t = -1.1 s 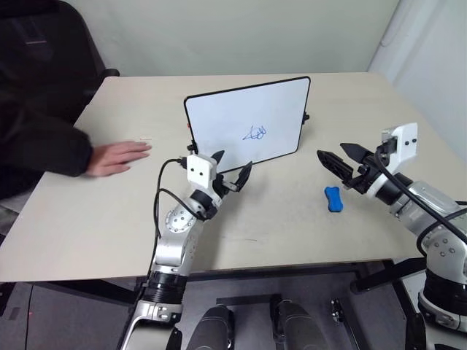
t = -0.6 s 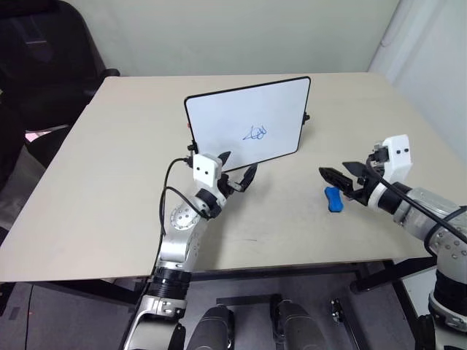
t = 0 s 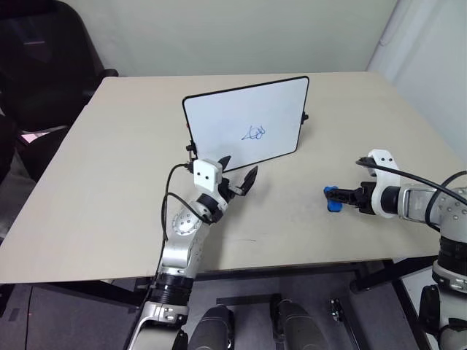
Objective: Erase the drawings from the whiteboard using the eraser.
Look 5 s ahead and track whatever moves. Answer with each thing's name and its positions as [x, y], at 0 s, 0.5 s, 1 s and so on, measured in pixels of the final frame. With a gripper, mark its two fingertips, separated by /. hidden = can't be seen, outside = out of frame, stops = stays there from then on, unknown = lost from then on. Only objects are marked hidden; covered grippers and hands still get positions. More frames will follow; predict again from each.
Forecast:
blue eraser: [333, 199] [333, 199] [334, 197] [324, 185] [296, 162] [268, 139] [252, 134] [253, 131] [254, 128] [248, 131] [244, 136]
left gripper: [231, 156]/[258, 166] [228, 157]/[256, 167] [227, 160]/[255, 169] [225, 160]/[252, 168] [221, 158]/[249, 166] [217, 156]/[245, 164] [214, 154]/[243, 163] stops
right gripper: [326, 196]/[326, 192] [328, 200]/[325, 202] [330, 197]/[327, 200] [323, 186]/[319, 189] [295, 163]/[292, 167] [268, 140]/[264, 145] [253, 136]/[249, 141] [253, 133]/[249, 137] [254, 130]/[250, 133] [249, 133]/[245, 137] [244, 138]/[240, 142]

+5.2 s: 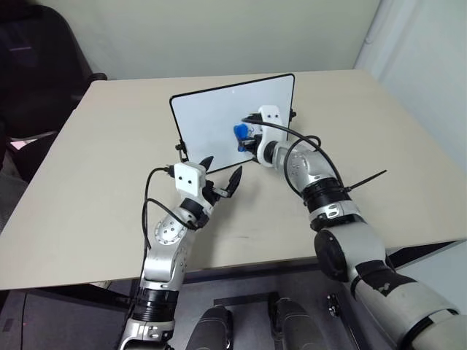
blue eraser: [242, 138] [251, 137] [243, 139] [241, 140] [247, 138] [235, 139] [222, 138] [247, 144] [280, 164] [312, 185] [326, 194]
left gripper: [213, 156]/[242, 166] [214, 156]/[242, 166] [214, 156]/[243, 166] [216, 156]/[245, 166] [217, 156]/[245, 166] [216, 155]/[244, 166] [215, 154]/[243, 164] [216, 152]/[245, 161] [221, 151]/[249, 162] [225, 151]/[253, 162] [228, 152]/[255, 162]
right gripper: [242, 140]/[239, 144] [251, 139]/[246, 142] [242, 140]/[238, 145] [241, 141]/[237, 145] [247, 140]/[243, 143] [235, 141]/[231, 144] [223, 140]/[218, 144] [248, 145]/[244, 149] [280, 165]/[276, 169] [313, 185]/[309, 189] [325, 194]/[321, 198]

